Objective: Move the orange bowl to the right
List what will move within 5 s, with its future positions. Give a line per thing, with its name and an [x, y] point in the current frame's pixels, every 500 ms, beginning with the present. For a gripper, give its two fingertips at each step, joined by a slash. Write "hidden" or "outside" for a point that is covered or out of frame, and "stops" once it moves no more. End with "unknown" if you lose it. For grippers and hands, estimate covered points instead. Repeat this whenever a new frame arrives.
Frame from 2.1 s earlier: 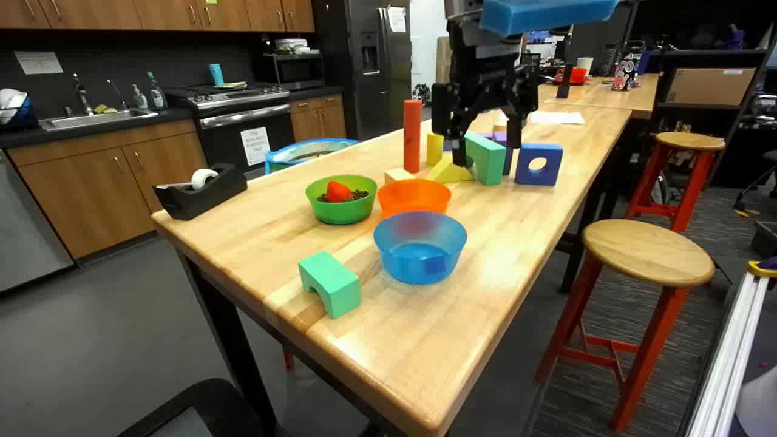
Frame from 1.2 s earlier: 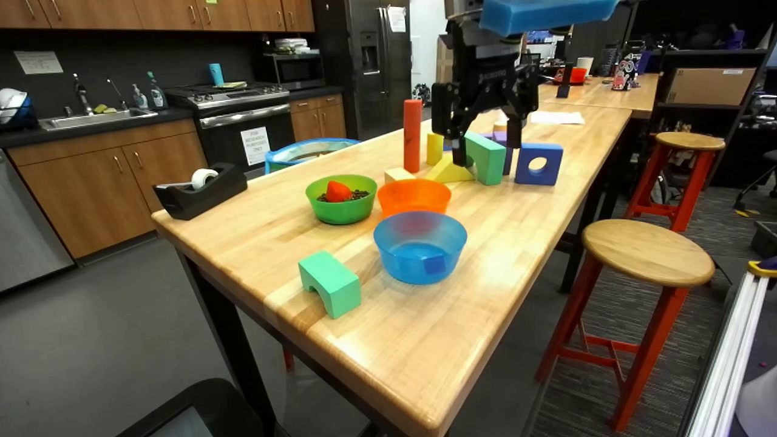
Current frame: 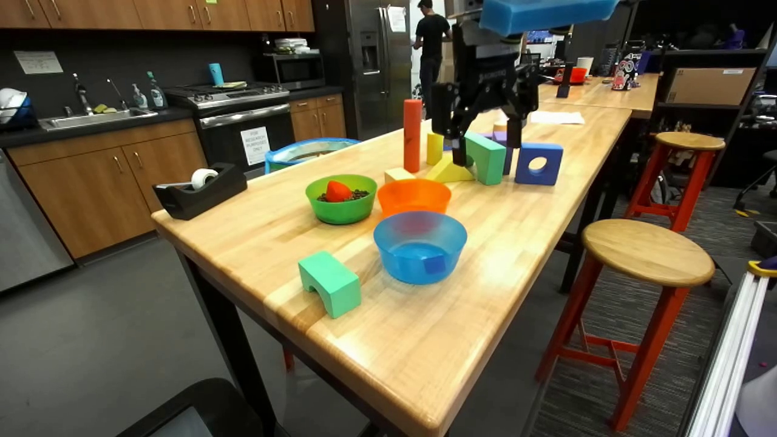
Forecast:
orange bowl: [414, 200] [414, 200] [414, 200] [414, 200] [414, 200] [414, 200] [415, 200] [417, 198] [416, 193] [414, 156] [429, 116]
gripper: [511, 149]/[462, 166] [512, 150]/[463, 167] [500, 152]/[454, 170] [474, 155]/[432, 171] [461, 161]/[420, 173] [457, 180]/[419, 192] [454, 194]/[429, 201] [443, 197]/[439, 199] [441, 192]/[440, 192] [439, 159]/[438, 159] [450, 94]/[448, 94]

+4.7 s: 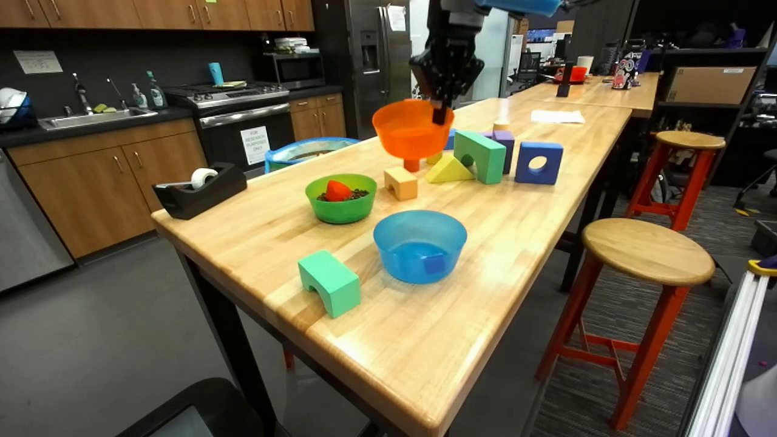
orange bowl: [413, 129] [443, 105] [473, 80] [506, 65] [539, 74] [550, 81] [548, 91] [544, 104] [540, 117] [535, 133] [532, 141]
gripper: [441, 126]/[439, 126] [465, 78]/[463, 78] [499, 68]/[497, 68] [535, 71]/[533, 70] [568, 83]/[567, 82] [576, 90]/[575, 89] [567, 99]/[566, 98] [557, 111]/[555, 111] [556, 125]/[555, 124] [555, 145]/[554, 144] [551, 151]/[544, 148]

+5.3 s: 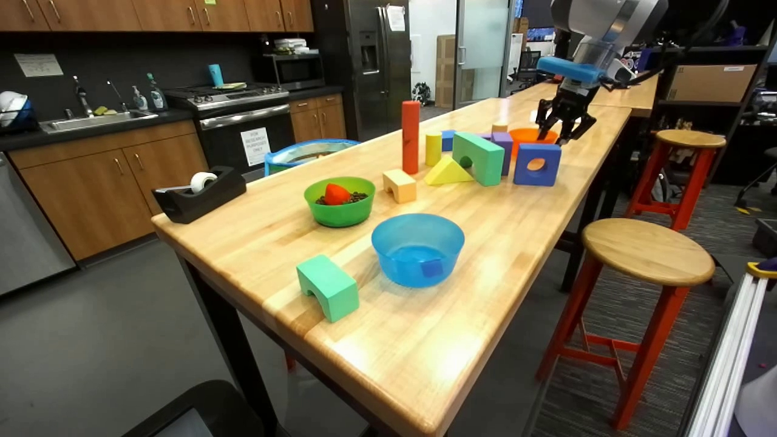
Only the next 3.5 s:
gripper: [552, 153]/[538, 146] [563, 132]/[534, 117] [570, 104]/[531, 86] [555, 85]/[507, 69] [535, 80]/[483, 73] [539, 84]/[491, 93] [535, 85]/[500, 105] [517, 110]/[486, 131]

